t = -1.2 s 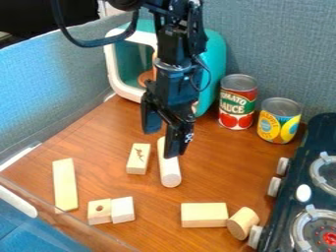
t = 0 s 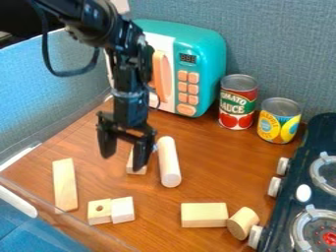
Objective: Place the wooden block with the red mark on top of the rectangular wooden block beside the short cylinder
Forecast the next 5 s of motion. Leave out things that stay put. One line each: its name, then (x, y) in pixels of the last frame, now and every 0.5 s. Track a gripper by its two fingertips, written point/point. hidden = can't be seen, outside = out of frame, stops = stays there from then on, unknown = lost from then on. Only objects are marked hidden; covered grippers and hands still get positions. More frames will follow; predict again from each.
wooden block with red mark: (139, 158) (143, 157) (152, 156) (156, 161) (203, 165) (214, 192) (202, 210) (197, 210) (199, 206) (201, 203) (202, 203)
long wooden cylinder: (169, 162) (178, 160) (203, 157) (228, 154) (249, 151) (259, 150) (255, 150) stops
black robot gripper: (107, 156)/(138, 170) (124, 161)/(153, 173) (141, 153)/(171, 164) (149, 157)/(169, 168) (202, 156)/(217, 173) (215, 180)/(225, 202) (201, 198)/(211, 221) (196, 199)/(204, 222) (197, 195)/(206, 218) (198, 189)/(208, 213) (192, 172)/(208, 203)

